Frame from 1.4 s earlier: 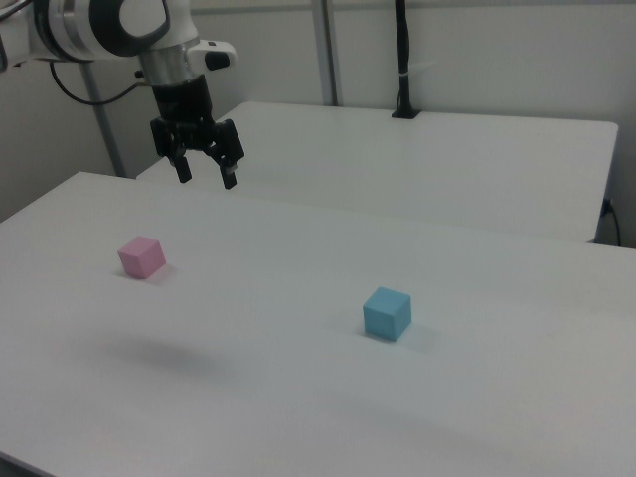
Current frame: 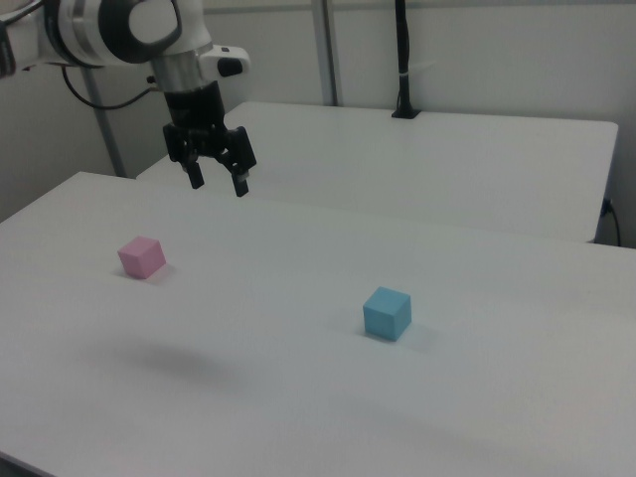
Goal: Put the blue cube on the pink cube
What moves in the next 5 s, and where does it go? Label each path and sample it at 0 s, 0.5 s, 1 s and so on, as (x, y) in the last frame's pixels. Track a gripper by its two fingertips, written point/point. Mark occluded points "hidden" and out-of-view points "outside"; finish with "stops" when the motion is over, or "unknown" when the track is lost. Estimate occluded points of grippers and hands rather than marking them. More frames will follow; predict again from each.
blue cube: (388, 314) (388, 314) (388, 314) (388, 314) (323, 279) (258, 244) (196, 218) (145, 225) (131, 232) (134, 237) (134, 237)
black robot gripper: (198, 187)/(242, 195) (249, 225)/(295, 235) (301, 264)/(347, 275) (352, 303)/(400, 315) (295, 270)/(336, 281) (236, 236)/(270, 247) (179, 211)/(208, 223) (130, 218)/(156, 230) (114, 221)/(140, 233) (113, 219)/(144, 230) (113, 183)/(153, 188)

